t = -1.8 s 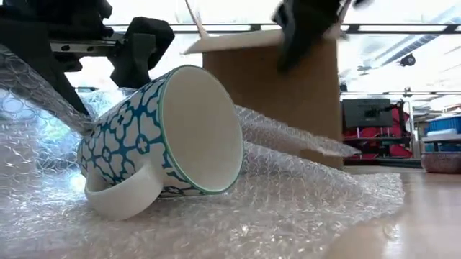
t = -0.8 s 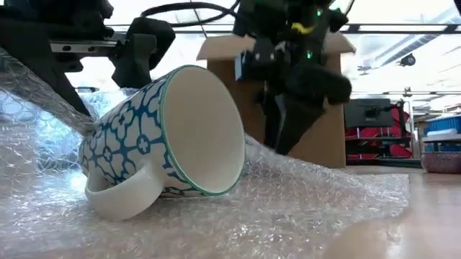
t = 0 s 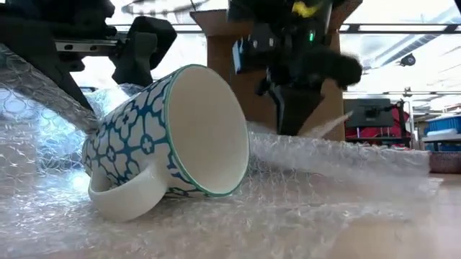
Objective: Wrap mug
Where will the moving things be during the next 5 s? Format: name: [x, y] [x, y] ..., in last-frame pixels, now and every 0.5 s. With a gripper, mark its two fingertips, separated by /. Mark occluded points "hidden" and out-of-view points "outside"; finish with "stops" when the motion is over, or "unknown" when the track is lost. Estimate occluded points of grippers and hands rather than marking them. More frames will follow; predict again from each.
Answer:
clear bubble wrap sheet: [193, 180] [202, 155] [201, 137] [185, 133] [172, 127] [174, 120] [179, 120] [171, 122] [161, 122] [167, 126] [181, 132]
left gripper: [97, 130]/[161, 120] [97, 130]/[161, 120] [98, 129]/[162, 119] [100, 127]/[163, 119] [100, 126]/[164, 119] [92, 129]/[161, 120] [83, 131]/[155, 121] [83, 131]/[154, 121] [88, 131]/[157, 121] [93, 131]/[160, 121] [98, 131]/[162, 121]
right gripper: [287, 142]/[281, 140] [273, 71]/[266, 68] outside [117, 52]/[83, 50] [121, 59]/[72, 55] [121, 75]/[52, 77] [130, 91]/[48, 90] [117, 91]/[42, 83] [107, 108]/[51, 101] [106, 131]/[65, 121] [102, 145]/[71, 131]

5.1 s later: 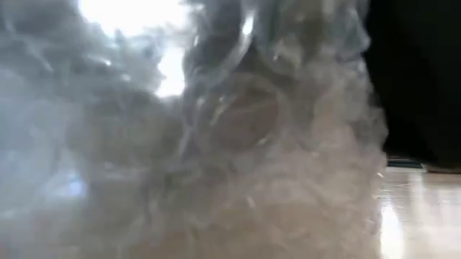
blue and white patterned mug: [169, 142] [173, 142] [176, 142] [178, 142] [180, 142] [181, 142] [181, 142] stops
clear bubble wrap sheet: [184, 133] [158, 151] [151, 151] [147, 153] [144, 155] [143, 156] [140, 158] [143, 157] [151, 153] [157, 149] [163, 145]
left gripper: [99, 131]/[163, 121] [107, 131]/[167, 121] [111, 129]/[170, 121] [116, 129]/[173, 121] [119, 129]/[174, 121] [120, 129]/[175, 121] [121, 128]/[176, 121] [122, 128]/[176, 121] [125, 127]/[178, 121] stops
right gripper: [101, 147]/[72, 133] [115, 183]/[86, 162] [122, 169]/[97, 147] [127, 169]/[106, 147] [131, 169]/[113, 147] [133, 171]/[112, 149] [133, 173]/[107, 151] [128, 158]/[94, 138] [116, 122]/[67, 106] [106, 103]/[45, 84] [102, 109]/[32, 78]

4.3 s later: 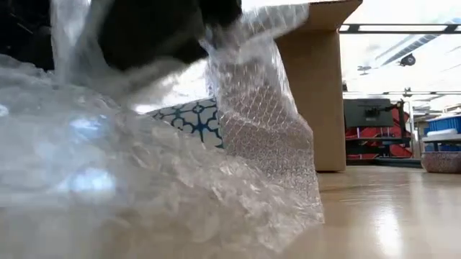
clear bubble wrap sheet: [155, 151] [161, 147] [167, 142] [171, 141] [173, 138] [179, 128] [191, 120] [196, 121] [197, 124] [194, 132] [199, 143]
left gripper: [127, 126]/[179, 121] [126, 125]/[178, 120] [124, 124]/[177, 120] [126, 124]/[178, 120] [130, 126]/[180, 121] [134, 127]/[182, 122] [134, 127]/[182, 122] [135, 127]/[183, 122] [136, 127]/[183, 122] stops
right gripper: [108, 101]/[50, 86] [104, 107]/[37, 80] [99, 113]/[23, 74] [107, 111]/[38, 68] [134, 102]/[68, 58] [140, 88]/[58, 27] outside outside [181, 68]/[210, 50] [140, 102]/[190, 78] [159, 73]/[213, 41]

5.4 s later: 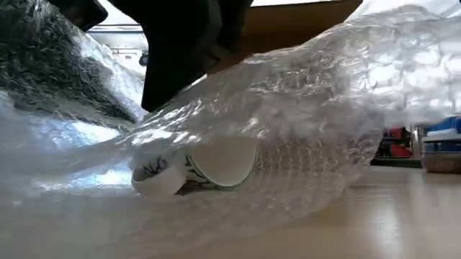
blue and white patterned mug: [194, 145] [193, 145] [193, 145] [186, 144] [167, 136] [167, 133] [167, 132] [174, 137] [182, 138] [181, 136] [177, 136]
clear bubble wrap sheet: [202, 138] [205, 145] [201, 147] [174, 154] [131, 150] [117, 143] [114, 142] [133, 159] [146, 167] [146, 165] [143, 165]
left gripper: [138, 127]/[184, 122] [137, 128]/[184, 122] [136, 127]/[182, 121] [130, 117]/[166, 113] [113, 82]/[121, 83] [86, 34]/[94, 31] [102, 54]/[119, 47] [121, 132]/[141, 121] [128, 173]/[143, 159] [125, 164]/[137, 152] [116, 141]/[124, 135]
right gripper: [145, 110]/[198, 83] [198, 28]/[211, 22] [230, 75]/[248, 79] [181, 102]/[179, 85] [169, 110]/[174, 87] [168, 103]/[173, 82] [168, 102]/[173, 81] [171, 106]/[176, 84] [174, 109]/[176, 86] [174, 109]/[174, 86] [171, 109]/[170, 86]

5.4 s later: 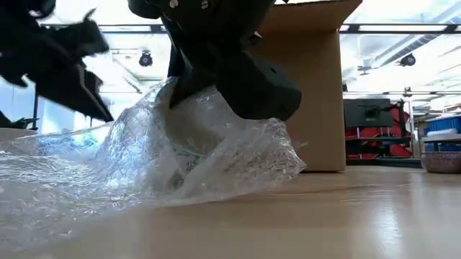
blue and white patterned mug: [174, 135] [174, 135] [171, 135] [166, 135] [164, 135] [162, 135] stops
clear bubble wrap sheet: [140, 164] [140, 164] [140, 162] [137, 160] [136, 163] [135, 163] [135, 163] stops
left gripper: [108, 122]/[114, 121] [92, 141]/[122, 133] [107, 125]/[122, 101] [109, 77]/[135, 60] [104, 109]/[118, 89] [92, 144]/[115, 128] [91, 147]/[110, 135] [91, 150]/[105, 141] [92, 147]/[105, 140] [107, 160]/[125, 154] [94, 147]/[105, 141]
right gripper: [169, 109]/[168, 86] [169, 109]/[168, 86] [166, 109]/[165, 86] [163, 109]/[161, 86] [161, 109]/[160, 86] [160, 109]/[159, 86] stops

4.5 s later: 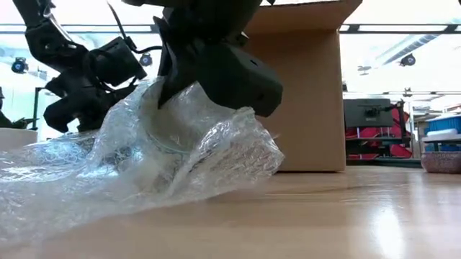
blue and white patterned mug: [159, 134] [159, 134] [174, 129] [174, 126] [166, 120] [171, 120] [182, 120] stops
clear bubble wrap sheet: [131, 163] [131, 163] [115, 147] [109, 128] [111, 111] [115, 103] [121, 101] [122, 101] [126, 102] stops
left gripper: [107, 160]/[125, 154] [94, 147]/[105, 141] [108, 99]/[133, 86] [121, 88]/[143, 76] [107, 96]/[126, 82] [102, 117]/[120, 103] [107, 105]/[125, 94] [111, 98]/[129, 87] [121, 73]/[139, 65] [126, 61]/[144, 54] [128, 65]/[146, 56]
right gripper: [158, 109]/[158, 86] [157, 110]/[156, 86] [155, 107]/[156, 86] [156, 98]/[160, 82] [155, 85]/[160, 72] [161, 74]/[166, 61] [172, 71]/[177, 58] [174, 72]/[180, 59] [182, 68]/[188, 55] [176, 54]/[189, 43] [173, 36]/[198, 29]

